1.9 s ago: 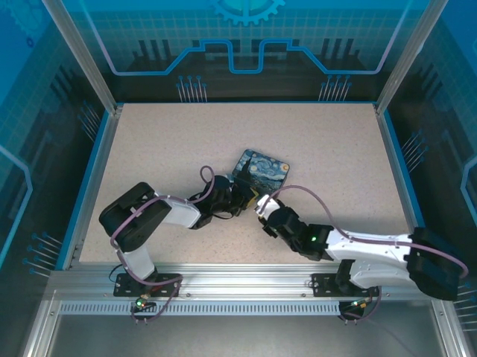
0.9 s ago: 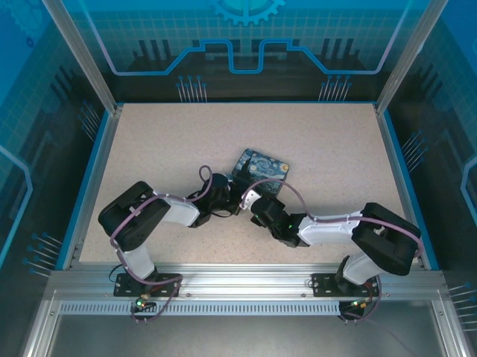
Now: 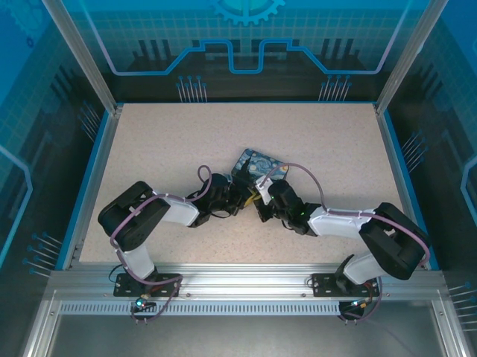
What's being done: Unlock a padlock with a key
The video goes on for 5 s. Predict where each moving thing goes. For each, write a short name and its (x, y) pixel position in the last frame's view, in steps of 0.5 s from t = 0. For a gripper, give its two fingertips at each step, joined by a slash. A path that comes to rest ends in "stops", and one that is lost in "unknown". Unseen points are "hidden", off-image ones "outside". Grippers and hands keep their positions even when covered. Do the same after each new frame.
blue Starry Night tin box: (259, 175) (258, 176) (257, 177) (255, 178) (253, 177) (252, 177) (246, 174) (236, 169) (233, 168) stops
small blue padlock with key: hidden hidden (245, 198) (244, 198) (242, 197) (241, 197) (240, 194) (238, 191) stops
robot's left gripper: (252, 193)/(253, 192) (250, 194)/(250, 193) (243, 194)/(244, 193) (240, 197)/(245, 196) (232, 194)/(244, 191) (193, 168)/(211, 159) (180, 165)/(198, 154) (180, 169)/(197, 158) (184, 167)/(200, 157) (191, 147)/(207, 137) (202, 139)/(217, 131)
robot's right gripper: (257, 198)/(257, 198) (263, 196)/(273, 192) (273, 174)/(289, 173) (272, 178)/(288, 177) (271, 177)/(289, 176) (269, 173)/(295, 174) (255, 173)/(278, 175) (237, 156)/(256, 155) (243, 134)/(266, 129) (246, 179)/(270, 168) (250, 209)/(273, 197)

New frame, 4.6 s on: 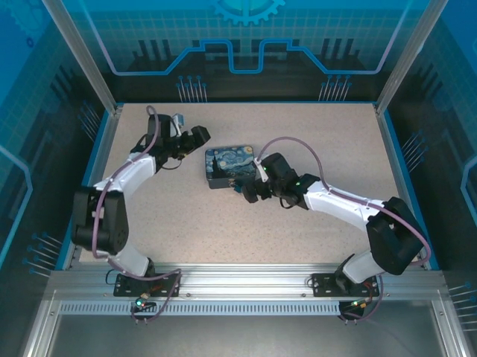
small blue padlock with key: (237, 188) (240, 189) (244, 189) (247, 190) (247, 190) (247, 190) hidden hidden hidden (247, 184) (246, 182)
robot's left gripper: (191, 144)/(207, 134) (206, 139)/(221, 132) (217, 153)/(229, 148) (207, 144)/(221, 139) (223, 143)/(235, 140) (234, 148)/(246, 145) (234, 152)/(246, 148) (234, 152)/(246, 148) stops
robot's right gripper: (248, 186)/(272, 176) (249, 212)/(273, 199) (251, 214)/(273, 200) (250, 214)/(272, 198) (253, 211)/(270, 199) (248, 204)/(263, 193) (246, 196)/(259, 186) (245, 192)/(256, 184) (251, 187)/(256, 184) stops

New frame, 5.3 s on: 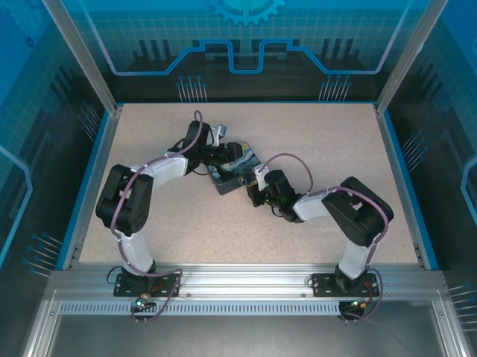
small blue padlock with key: (244, 181) (244, 184) (243, 187) (242, 187) (242, 186) (248, 184) (256, 180) (267, 174) (276, 184) (280, 194) (265, 209)
robot's left gripper: (231, 154)/(243, 151) (231, 154)/(243, 151) (231, 155)/(244, 152) (232, 158)/(245, 155) (231, 159)/(245, 156) (231, 160)/(245, 157) (230, 161)/(246, 157) (212, 147)/(231, 141) (178, 165)/(198, 161) (166, 174)/(187, 169) (165, 176)/(187, 171)
robot's right gripper: (250, 186)/(251, 185) (247, 187)/(249, 187) (247, 186)/(248, 186) (247, 186)/(248, 186) (246, 186)/(247, 187) (248, 183)/(249, 184) (259, 179)/(260, 180) (271, 174)/(272, 175) (287, 176)/(288, 177) (287, 192)/(288, 193) (267, 209)/(269, 210)

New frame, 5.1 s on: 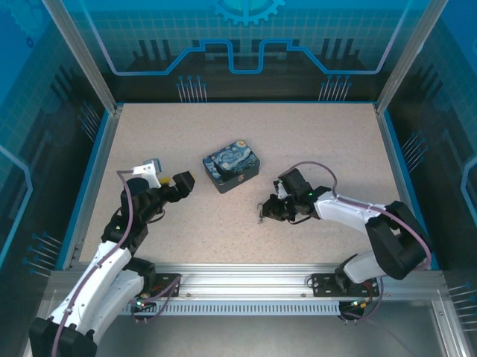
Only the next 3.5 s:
robot's left gripper: (165, 176)/(187, 171) (165, 176)/(187, 171) (165, 177)/(187, 172) (159, 174)/(183, 168) (151, 174)/(176, 167) (135, 171)/(163, 163) (141, 172)/(169, 167) (154, 172)/(180, 172)
robot's right gripper: (264, 212)/(266, 213) (259, 212)/(262, 213) (259, 212)/(264, 214) (282, 183)/(296, 187) (310, 170)/(338, 174) (318, 178)/(346, 178) (315, 169)/(341, 169) (313, 165)/(338, 165)

